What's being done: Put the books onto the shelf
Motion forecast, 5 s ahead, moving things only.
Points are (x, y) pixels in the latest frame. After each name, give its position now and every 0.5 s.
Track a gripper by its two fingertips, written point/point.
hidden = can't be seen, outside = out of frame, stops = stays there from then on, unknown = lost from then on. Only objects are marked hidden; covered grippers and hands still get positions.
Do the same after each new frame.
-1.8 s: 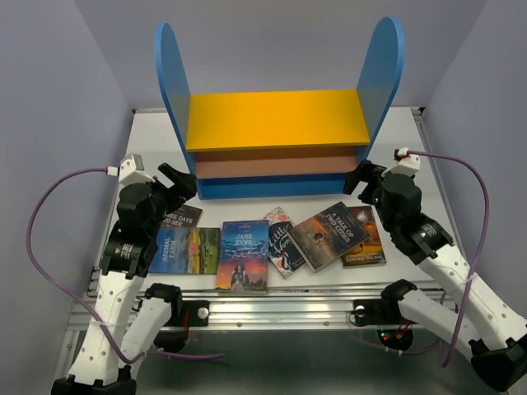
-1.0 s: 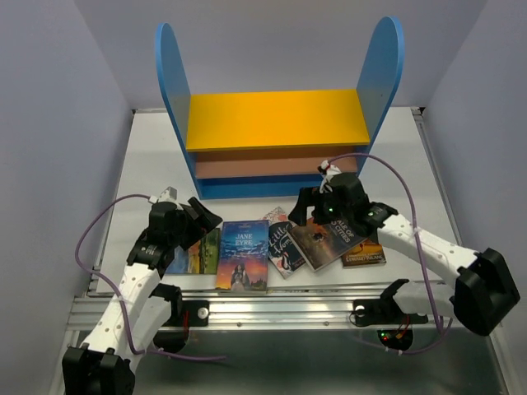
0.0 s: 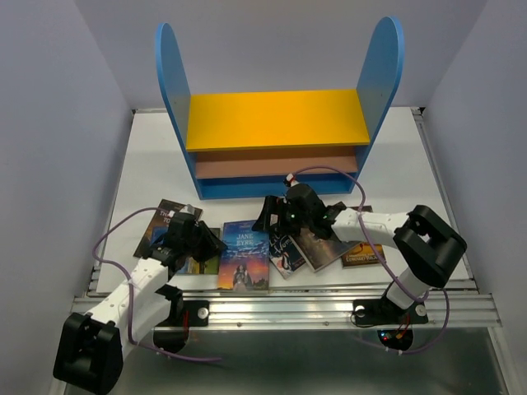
blue Jane Eyre book: (245, 255) (245, 255) (245, 254) (256, 233) (267, 203) (272, 193) (268, 189) (266, 189) (266, 198) (267, 190) (265, 155)
robot's left gripper: (220, 250)/(225, 246) (221, 249)/(226, 246) (221, 249)/(226, 245) (223, 231)/(241, 222) (238, 213)/(252, 215) (245, 209)/(256, 214) (250, 209)/(253, 211) (247, 206)/(250, 207) (242, 198)/(245, 198) (243, 167)/(245, 167) (229, 112)/(233, 108)
robot's right gripper: (253, 227)/(274, 230) (248, 232)/(265, 234) (252, 239)/(257, 239) (260, 222)/(265, 221) (277, 181)/(281, 181) (278, 175)/(282, 174) (275, 171)/(278, 171) (270, 159)/(285, 159) (310, 134)/(334, 135) (320, 140)/(345, 144) (331, 142)/(357, 147)

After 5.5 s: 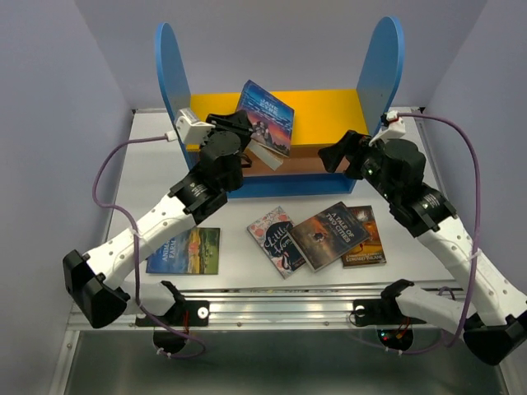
blue Jane Eyre book: (263, 120) (264, 124) (263, 134) (263, 139) (263, 140) (263, 139) (264, 137) (264, 135) (264, 134) (263, 132) (243, 127)
robot's left gripper: (235, 117)/(239, 109) (235, 135)/(242, 116) (235, 154)/(251, 129) (232, 169)/(254, 151) (231, 182)/(231, 182) (256, 177)/(256, 177) (271, 165)/(271, 165) (267, 157)/(267, 157) (265, 158)/(265, 158) (259, 160)/(259, 160) (241, 148)/(241, 148)
robot's right gripper: (321, 149)/(347, 153) (307, 162)/(332, 163) (309, 151)/(335, 151) (291, 117)/(316, 115) (284, 115)/(294, 113) (269, 113)/(278, 110) (246, 107)/(259, 102) (283, 89)/(303, 85) (322, 131)/(336, 129) (301, 133)/(311, 131) (278, 127)/(287, 124)

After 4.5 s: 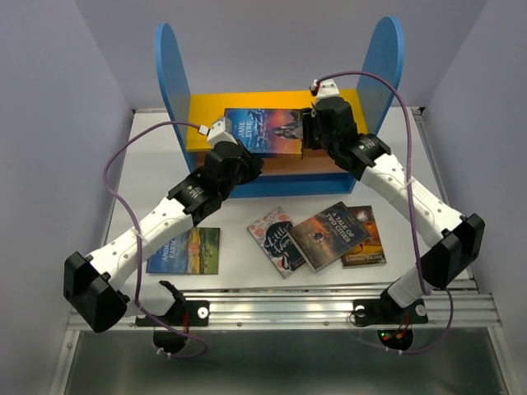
blue Jane Eyre book: (263, 132) (243, 127) (231, 124) (227, 122) (226, 121) (226, 121) (227, 119) (230, 114) (232, 110) stops
robot's left gripper: (261, 160)/(261, 160) (242, 149)/(242, 149) (233, 146)/(233, 146) (231, 145)/(231, 145) (228, 149)/(232, 147) (231, 198)/(252, 192) (287, 214)/(306, 221) (310, 204)/(325, 215) (311, 211)/(325, 222) (306, 224)/(319, 234) (314, 226)/(317, 228)
robot's right gripper: (302, 133)/(312, 131) (280, 127)/(289, 125) (267, 124)/(276, 120) (263, 120)/(273, 115) (274, 117)/(295, 112) (327, 161)/(358, 164) (329, 233)/(352, 245) (323, 242)/(340, 260) stops

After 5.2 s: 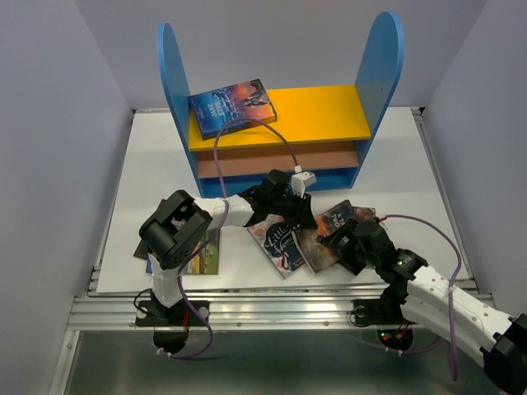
dark A Tale of Two Cities book: (331, 236) (326, 235) (317, 193) (281, 134) (235, 88) (237, 95) (239, 101) (240, 104) (240, 104) (243, 102) (249, 99)
robot's left gripper: (314, 225)/(318, 227) (307, 222)/(311, 225) (302, 180)/(307, 184) (271, 94)/(279, 92) (233, 99)/(237, 93) (233, 133)/(249, 106) (224, 149)/(243, 127) (215, 157)/(237, 137) (218, 153)/(240, 135) (209, 149)/(230, 130) (209, 147)/(232, 130)
robot's right gripper: (321, 241)/(337, 259) (342, 218)/(361, 234) (349, 204)/(373, 217) (338, 198)/(364, 206) (321, 184)/(348, 188) (305, 158)/(333, 159) (276, 125)/(303, 129) (265, 110)/(285, 121) (264, 113)/(281, 124) (269, 112)/(273, 115) (280, 103)/(284, 104)

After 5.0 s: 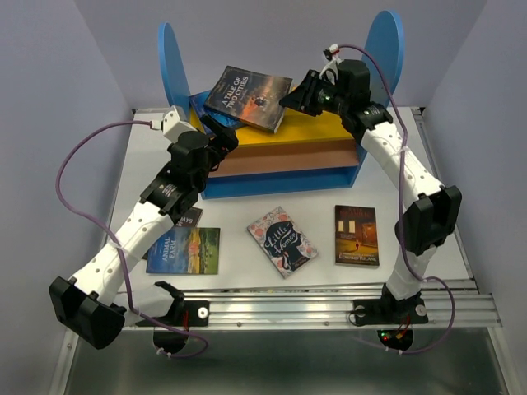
blue Jane Eyre book: (233, 105) (233, 105) (233, 105) (233, 105) (233, 105) (233, 105) (233, 105) (233, 105) (228, 108) (223, 110) (222, 111)
dark A Tale of Two Cities book: (249, 99) (245, 99) (249, 92) (241, 93) (229, 95) (228, 95) (228, 95) (228, 95) (226, 98) (223, 100) (222, 101)
robot's left gripper: (209, 147)/(232, 130) (208, 143)/(232, 127) (207, 144)/(232, 128) (205, 145)/(230, 129) (203, 145)/(228, 129) (202, 144)/(226, 128) (200, 143)/(224, 127) (200, 144)/(224, 128) (197, 144)/(221, 127) (192, 143)/(216, 125) (193, 143)/(216, 125)
robot's right gripper: (280, 103)/(284, 104) (282, 98)/(286, 97) (282, 84)/(285, 83) (272, 86)/(277, 83) (254, 93)/(262, 85) (256, 94)/(275, 85) (284, 92)/(293, 90) (279, 103)/(282, 102) (271, 112)/(273, 110) (261, 123)/(263, 121) (260, 119)/(265, 117)

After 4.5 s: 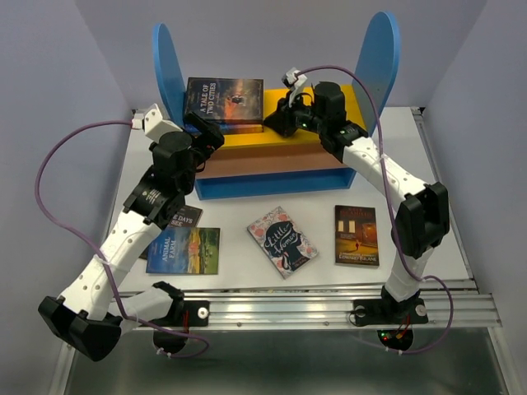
robot's left gripper: (192, 143)/(216, 125) (193, 143)/(216, 125) (204, 103)/(232, 90) (218, 64)/(249, 57) (212, 79)/(241, 74) (209, 89)/(235, 80) (202, 103)/(227, 92) (202, 111)/(226, 100) (205, 111)/(233, 100) (213, 116)/(245, 107) (198, 188)/(225, 179)
robot's right gripper: (261, 123)/(263, 121) (260, 119)/(265, 117) (274, 107)/(281, 105) (270, 104)/(278, 102) (268, 109)/(275, 107) (267, 111)/(274, 109) (261, 97)/(269, 95) (249, 93)/(257, 89) (245, 92)/(252, 88) (247, 97)/(268, 87) (304, 148)/(332, 139)

